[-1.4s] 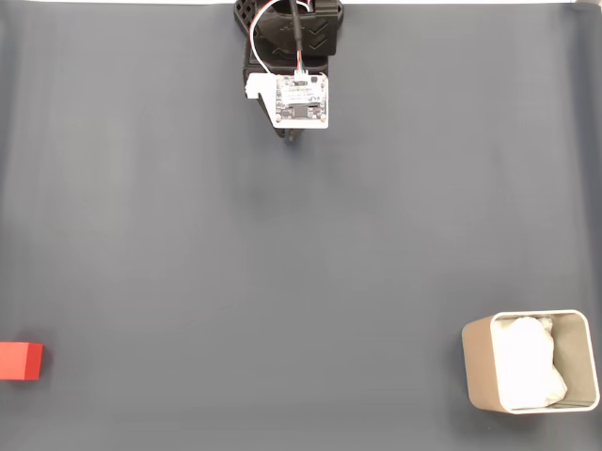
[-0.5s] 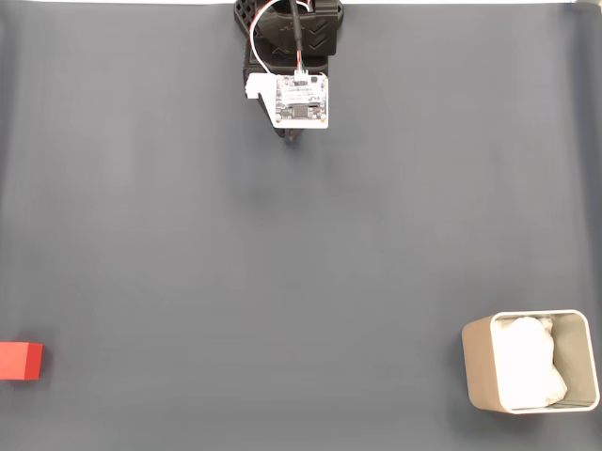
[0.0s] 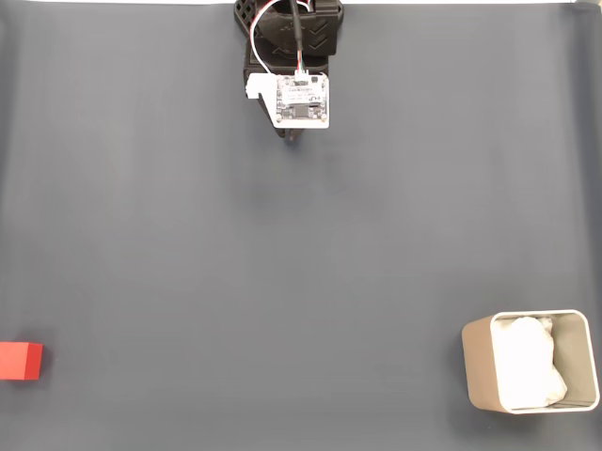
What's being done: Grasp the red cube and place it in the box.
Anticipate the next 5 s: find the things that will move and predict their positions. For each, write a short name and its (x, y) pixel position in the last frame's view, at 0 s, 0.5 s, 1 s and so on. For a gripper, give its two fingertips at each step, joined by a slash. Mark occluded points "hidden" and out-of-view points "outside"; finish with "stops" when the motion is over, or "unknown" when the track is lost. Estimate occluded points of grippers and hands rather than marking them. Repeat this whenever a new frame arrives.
black robot gripper: (282, 136)/(292, 140) (284, 150)/(294, 153) (286, 163)/(297, 166) (287, 175)/(299, 177) (248, 186)/(261, 189) (154, 201)/(166, 209) (62, 228)/(71, 238) (9, 276)/(11, 286) (0, 302)/(0, 319) (0, 318)/(0, 348) (0, 327)/(7, 373)

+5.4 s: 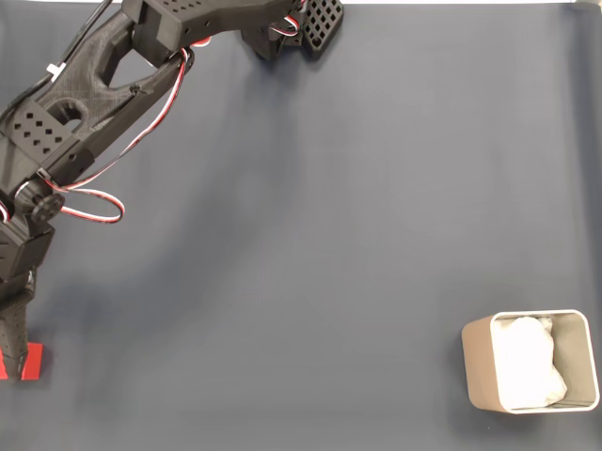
black robot gripper: (0, 334)/(15, 381) (0, 340)/(34, 387) (0, 344)/(41, 390) (0, 348)/(42, 395) (0, 354)/(52, 400) (0, 358)/(57, 403) (0, 360)/(52, 406) (0, 362)/(52, 409) (0, 359)/(51, 404) (0, 356)/(58, 400) (0, 355)/(71, 397)

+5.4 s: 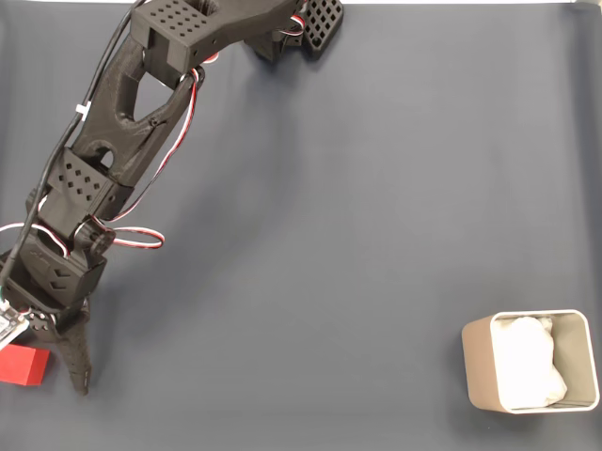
red cube: (23, 365) (27, 366) (31, 368) stops
black robot gripper: (0, 355)/(84, 395) (2, 359)/(88, 399) (3, 362)/(92, 404) (7, 358)/(99, 400) (12, 349)/(107, 389) (7, 353)/(101, 396) (0, 362)/(92, 408) (3, 363)/(95, 407) (2, 362)/(92, 406) (1, 361)/(90, 405) (0, 361)/(87, 405)

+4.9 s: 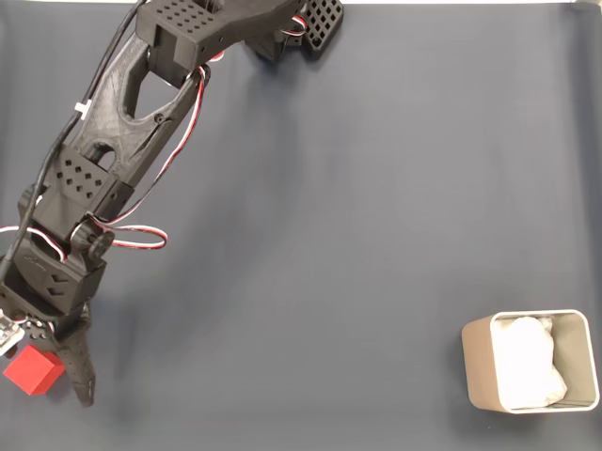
red cube: (34, 369) (34, 369) (34, 369) (34, 369) (34, 369) (33, 370) (31, 371) (39, 353) (102, 361) (267, 361) (407, 338)
black robot gripper: (0, 361)/(87, 405) (0, 361)/(87, 405) (0, 361)/(86, 406) (0, 361)/(80, 405) (11, 358)/(69, 388) (17, 356)/(60, 380) (17, 356)/(57, 381) (25, 338)/(68, 363) (86, 345)/(135, 366) (239, 349)/(297, 358) (375, 334)/(430, 322)

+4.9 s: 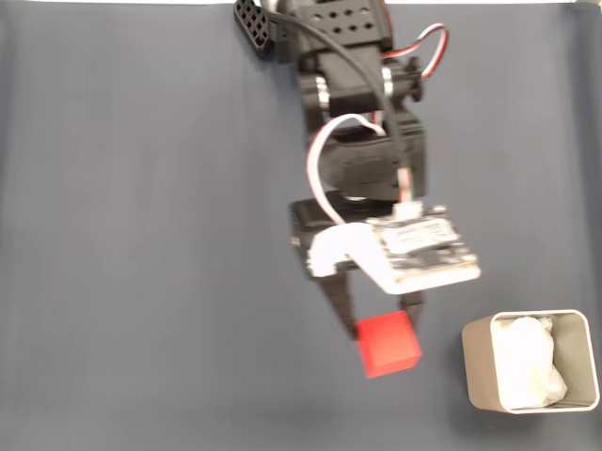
red cube: (388, 344) (486, 316) (543, 331) (561, 354) (569, 350) (567, 353) (564, 356) (553, 360) (517, 370) stops
black robot gripper: (356, 338)/(412, 329) (454, 319)/(501, 295) (510, 336)/(555, 307) (529, 359)/(571, 328) (538, 356)/(580, 324) (536, 359)/(577, 327) (533, 362)/(574, 331) (532, 364)/(577, 329) (535, 367)/(595, 315) (535, 372)/(597, 316) (532, 372)/(581, 331)

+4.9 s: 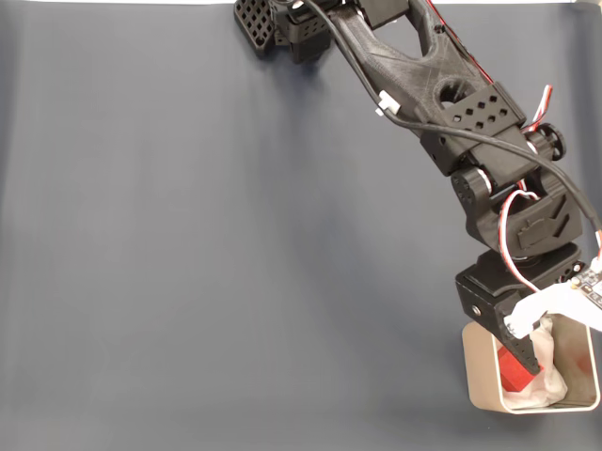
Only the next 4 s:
black robot gripper: (536, 373)/(593, 323) (516, 370)/(535, 361) (457, 362)/(470, 359) (313, 311)/(327, 312) (293, 243)/(306, 245) (283, 195)/(295, 197) (285, 171)/(296, 173) (284, 135)/(293, 139) (283, 136)/(293, 141)

